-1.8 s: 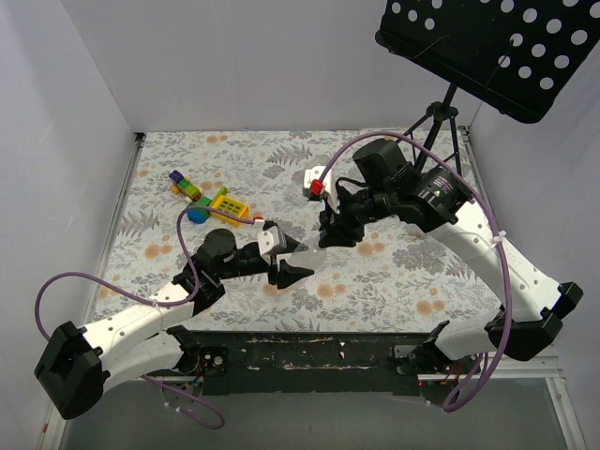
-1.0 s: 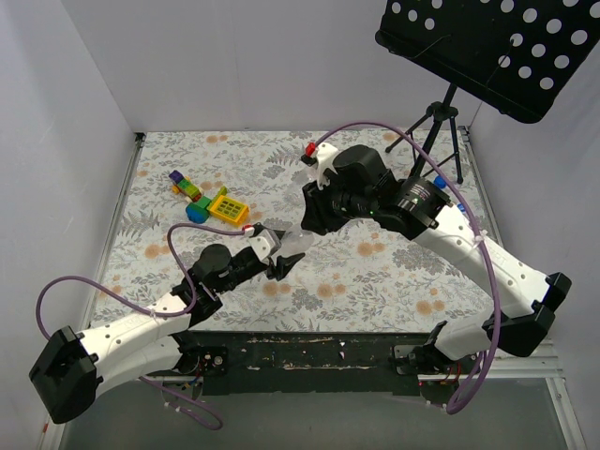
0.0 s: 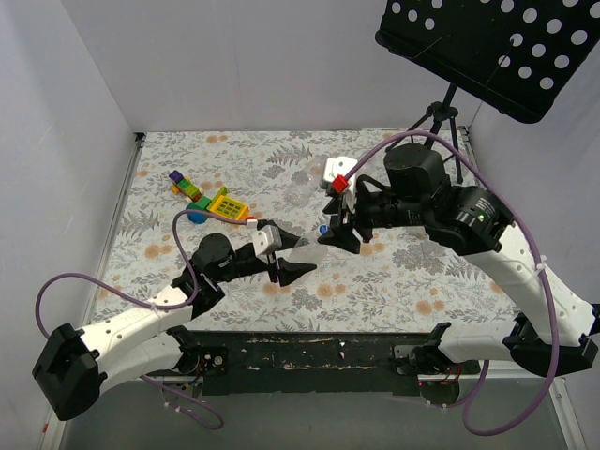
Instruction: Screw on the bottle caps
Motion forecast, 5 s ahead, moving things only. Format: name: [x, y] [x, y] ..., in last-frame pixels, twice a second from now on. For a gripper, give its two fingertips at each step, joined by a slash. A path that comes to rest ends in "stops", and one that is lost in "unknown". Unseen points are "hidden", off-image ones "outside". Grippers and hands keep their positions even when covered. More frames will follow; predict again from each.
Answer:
clear plastic bottle: [300, 254] [302, 262] [299, 260] [294, 250] [288, 240] [298, 257] [306, 271] [306, 272] [304, 271] [300, 265] [299, 261]
blue and white bottle cap: [323, 230] [327, 240] [326, 238] [321, 228] [316, 219] [329, 238] [339, 255] [339, 257] [336, 254] hidden [331, 244]
robot's left gripper: [310, 244]/[316, 264] [315, 254]/[318, 275] [316, 257]/[318, 278] [303, 242]/[311, 261] [291, 229]/[303, 248] [311, 245]/[316, 265] [317, 265]/[317, 285] [317, 267]/[316, 288] [315, 269]/[315, 289] [306, 255]/[310, 275] [306, 246]/[311, 267]
robot's right gripper: [318, 238]/[323, 212] [325, 256]/[323, 231] [327, 252]/[327, 240] [319, 236]/[323, 227] [315, 226]/[330, 218] [344, 254]/[352, 229] [345, 266]/[344, 243] [339, 265]/[338, 250] [336, 265]/[336, 254] [325, 250]/[332, 244] [320, 232]/[340, 217]

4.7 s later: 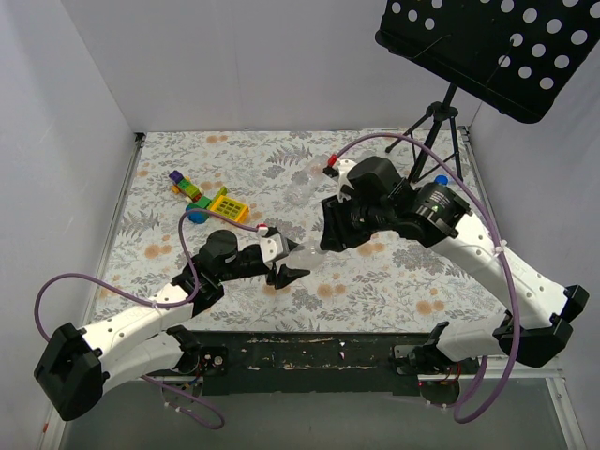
clear plastic bottle: [297, 261] [300, 262] [305, 273] [304, 274] [303, 270] [302, 265] [303, 268] [304, 278] [303, 280] [300, 275] [298, 265]
blue and white bottle cap: hidden [331, 244] [337, 257] [338, 260] hidden hidden [335, 252] [338, 265] [337, 267] hidden hidden
robot's left gripper: [305, 250]/[310, 270] [311, 251]/[315, 272] [318, 266]/[318, 287] [318, 268]/[317, 289] [308, 258]/[312, 278] [303, 244]/[310, 264] [318, 262]/[318, 283] [319, 272]/[317, 293] [318, 274]/[315, 295] [309, 272]/[311, 292] [306, 249]/[311, 270]
robot's right gripper: [321, 245]/[332, 240] [334, 248]/[346, 223] [341, 271]/[338, 245] [334, 264]/[333, 253] [327, 253]/[333, 246] [316, 238]/[334, 225] [345, 265]/[348, 237] [339, 274]/[336, 253] [336, 274]/[334, 263] [328, 269]/[330, 259] [319, 244]/[333, 226]

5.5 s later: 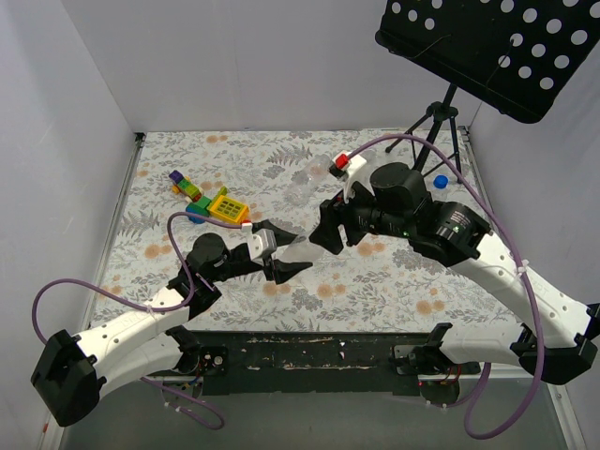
clear plastic bottle: [295, 254] [295, 251] [294, 249] [296, 251] [295, 250] [295, 251] [297, 258] [299, 260] [284, 225] [246, 194] [235, 190]
robot's left gripper: [306, 240]/[312, 262] [305, 238]/[312, 258] [306, 240]/[312, 260] [314, 254]/[315, 275] [306, 239]/[311, 260] [303, 236]/[310, 257] [312, 255]/[312, 277] [312, 253]/[313, 274] [282, 212]/[296, 226] [240, 193]/[260, 201] [230, 191]/[250, 198]
robot's right gripper: [310, 236]/[328, 219] [314, 238]/[320, 232] [316, 240]/[323, 233] [325, 255]/[328, 245] [318, 234]/[333, 214] [314, 230]/[321, 223] [322, 243]/[325, 234] [324, 243]/[326, 233] [333, 232]/[339, 224] [327, 271]/[332, 266] [324, 277]/[329, 271]

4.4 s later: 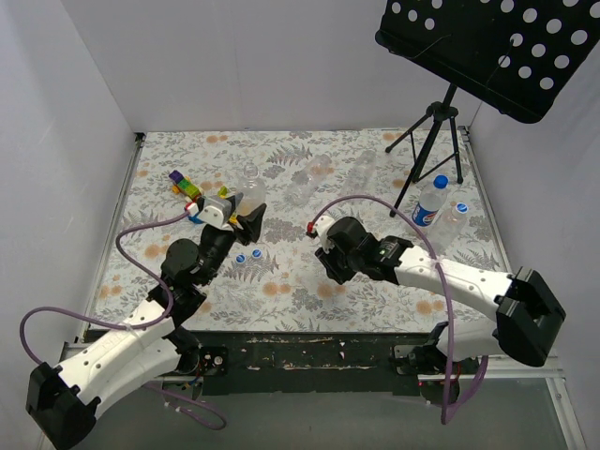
clear plastic bottle: [249, 195] [235, 191] [236, 191] [236, 191] [236, 191] [236, 191] [236, 191] [241, 195] [260, 214] [279, 246] [284, 264]
blue and white bottle cap: hidden hidden [329, 277] [329, 277] [329, 277] [329, 277] [329, 277] [329, 277] hidden [336, 228] hidden
robot's left gripper: [244, 194]/[264, 203] [230, 191]/[250, 198] [231, 192]/[251, 199] [231, 193]/[251, 199] [231, 192]/[251, 199] [231, 192]/[251, 199] [231, 192]/[251, 199] [233, 193]/[253, 200] [261, 204]/[277, 219] [285, 237]/[293, 257] [294, 255]/[297, 276]
robot's right gripper: [330, 272]/[335, 266] [323, 276]/[329, 271] [324, 283]/[336, 272] [317, 268]/[333, 255] [325, 278]/[338, 267] [325, 278]/[335, 270] [324, 279]/[333, 272] [325, 278]/[332, 273] [326, 248]/[332, 241] [336, 235]/[339, 224] [327, 248]/[328, 236]

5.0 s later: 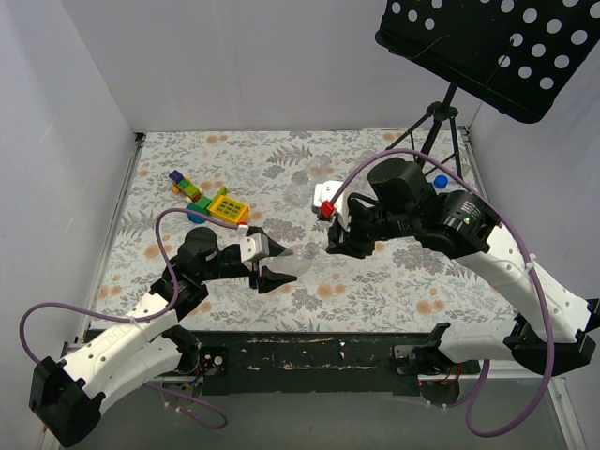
clear plastic bottle: [284, 264] [285, 269] [286, 275] [286, 286] [287, 296] [290, 291] [295, 274] [300, 258] [302, 251] [305, 259] [299, 256]
robot's left gripper: [294, 255]/[297, 276] [296, 260]/[298, 281] [298, 264]/[299, 285] [298, 276]/[297, 296] [299, 289]/[295, 308] [304, 280]/[300, 299] [306, 260]/[310, 281] [303, 241]/[313, 260] [305, 240]/[318, 257] [310, 253]/[316, 270] [303, 251]/[311, 267]
robot's right gripper: [327, 248]/[328, 237] [318, 256]/[318, 244] [315, 260]/[315, 249] [315, 270]/[314, 259] [315, 281]/[312, 270] [316, 276]/[313, 264] [320, 259]/[320, 248] [323, 238]/[329, 231] [324, 232]/[331, 226] [319, 238]/[323, 229] [314, 235]/[319, 228]

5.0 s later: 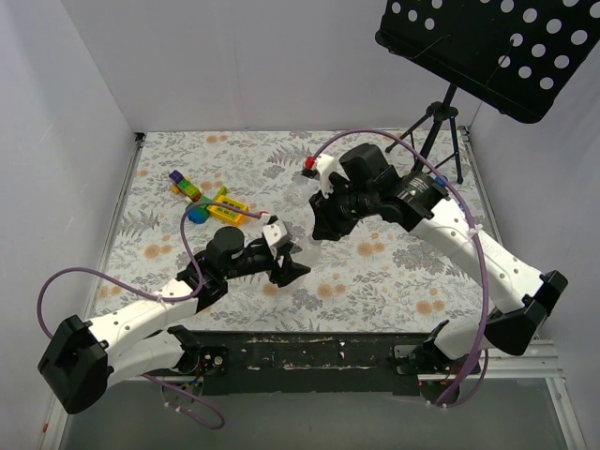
clear plastic bottle: [299, 256] [296, 252] [297, 237] [304, 243] [308, 253] [308, 257] [306, 252] [289, 245] [295, 238] [307, 256] [308, 260]
blue and white bottle cap: hidden hidden [306, 202] [311, 212] [316, 221] [318, 224] [315, 220] hidden [308, 208] [319, 225] [320, 229]
robot's left gripper: [303, 251]/[311, 267] [293, 246]/[304, 262] [297, 222]/[310, 238] [308, 233]/[315, 250] [314, 241]/[317, 260] [315, 243]/[317, 263] [311, 237]/[316, 257] [290, 232]/[302, 247] [298, 220]/[308, 237] [315, 244]/[318, 264] [317, 248]/[319, 269]
robot's right gripper: [314, 235]/[319, 228] [309, 232]/[317, 230] [304, 206]/[326, 196] [320, 213]/[329, 192] [317, 222]/[318, 206] [317, 230]/[316, 216] [314, 227]/[315, 217] [298, 221]/[305, 215] [304, 212]/[318, 193] [319, 239]/[320, 215] [318, 236]/[318, 227]

